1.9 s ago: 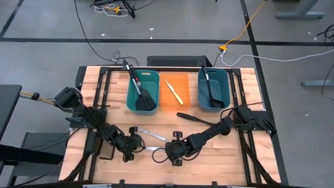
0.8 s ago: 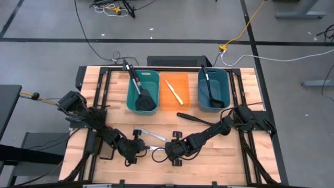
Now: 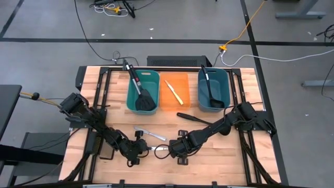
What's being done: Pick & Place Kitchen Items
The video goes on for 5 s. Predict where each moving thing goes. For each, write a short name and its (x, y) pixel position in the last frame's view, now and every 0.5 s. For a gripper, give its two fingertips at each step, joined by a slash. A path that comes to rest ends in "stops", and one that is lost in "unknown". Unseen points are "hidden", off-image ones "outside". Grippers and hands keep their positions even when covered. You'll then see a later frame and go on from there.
silver table knife: (163, 149) (164, 146) (164, 146) (164, 146) (165, 146) (167, 147) (168, 145) (168, 145) (165, 142) (171, 132) (197, 105)
robot's left gripper: (146, 149)/(146, 149) (146, 150)/(146, 150) (149, 147)/(149, 147) (149, 144)/(149, 144) (149, 145)/(149, 145) (149, 146)/(149, 146) (148, 147)/(148, 147) (146, 146)/(146, 146) (138, 129)/(138, 129) (132, 121)/(132, 121) (132, 123)/(132, 124)
robot's right gripper: (179, 153)/(179, 147) (180, 151)/(180, 144) (180, 150)/(180, 145) (180, 149)/(180, 144) (180, 149)/(180, 144) (181, 149)/(181, 147) (180, 146)/(180, 144) (180, 147)/(180, 145) (178, 144)/(178, 141) (183, 133)/(183, 131) (202, 112)/(203, 110)

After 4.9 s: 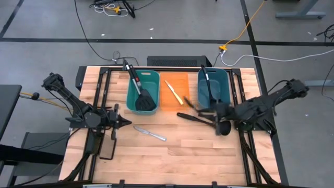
silver table knife: (194, 107) (209, 97) (207, 98) (193, 85) (179, 78) (173, 84) (173, 89) (174, 90) stops
robot's right gripper: (199, 115)/(199, 112) (208, 107)/(209, 105) (207, 108)/(207, 106) (203, 98)/(204, 96) (186, 89)/(187, 87) (180, 93)/(181, 91) (179, 95)/(180, 94) (178, 97)/(180, 96) (176, 96)/(180, 93) (174, 85)/(176, 81) (190, 89)/(190, 88)

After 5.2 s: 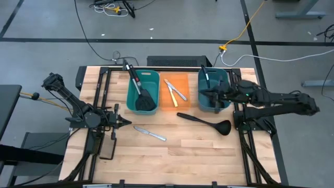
blue plastic bin: (214, 90) (214, 90) (214, 90) (214, 90) (214, 90) (214, 90) (214, 89) (220, 85) stops
robot's right gripper: (200, 91)/(200, 91) (206, 100)/(206, 100) (198, 117)/(200, 112) (198, 125)/(200, 119) (199, 124)/(201, 118) (198, 123)/(200, 117) (197, 123)/(197, 118) (197, 124)/(197, 119) (193, 121)/(194, 115) (206, 105)/(208, 100) (209, 103)/(212, 98)

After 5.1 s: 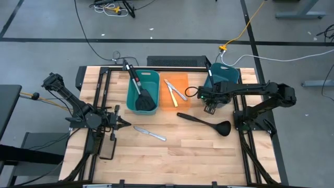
robot's right gripper: (209, 102)/(212, 97) (208, 101)/(208, 101) (208, 102)/(208, 102) (211, 104)/(211, 104) (212, 102)/(212, 102) (211, 102)/(212, 98) (201, 110)/(202, 106) (195, 122)/(196, 122) (194, 126)/(195, 119) (195, 124)/(197, 118) (196, 125)/(198, 120)

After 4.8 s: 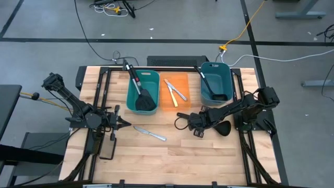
black plastic ladle: (208, 123) (206, 123) (204, 123) (204, 117) (211, 111) (215, 109) (216, 108) (216, 101) (215, 76) (211, 66) (208, 66)
robot's right gripper: (196, 125)/(199, 119) (196, 125)/(197, 123) (194, 127)/(194, 125) (194, 116)/(195, 113) (204, 109)/(205, 107) (210, 107)/(211, 105) (211, 107)/(211, 104) (213, 99)/(213, 97) (210, 69)/(211, 67) (205, 60)/(207, 58) (201, 59)/(203, 58)

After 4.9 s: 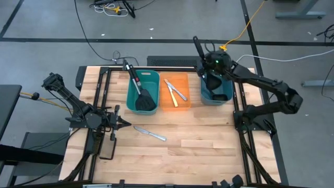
black plastic ladle: (206, 65) (213, 69) (216, 75) (215, 77) stops
robot's right gripper: (201, 60)/(203, 59) (209, 63)/(211, 62) (211, 68)/(212, 67) (208, 72)/(210, 71) (208, 72)/(211, 71) (208, 72)/(212, 71) (208, 71)/(213, 70) (215, 63)/(219, 60) (227, 75)/(227, 75) (227, 94)/(227, 93) (215, 101)/(215, 101)

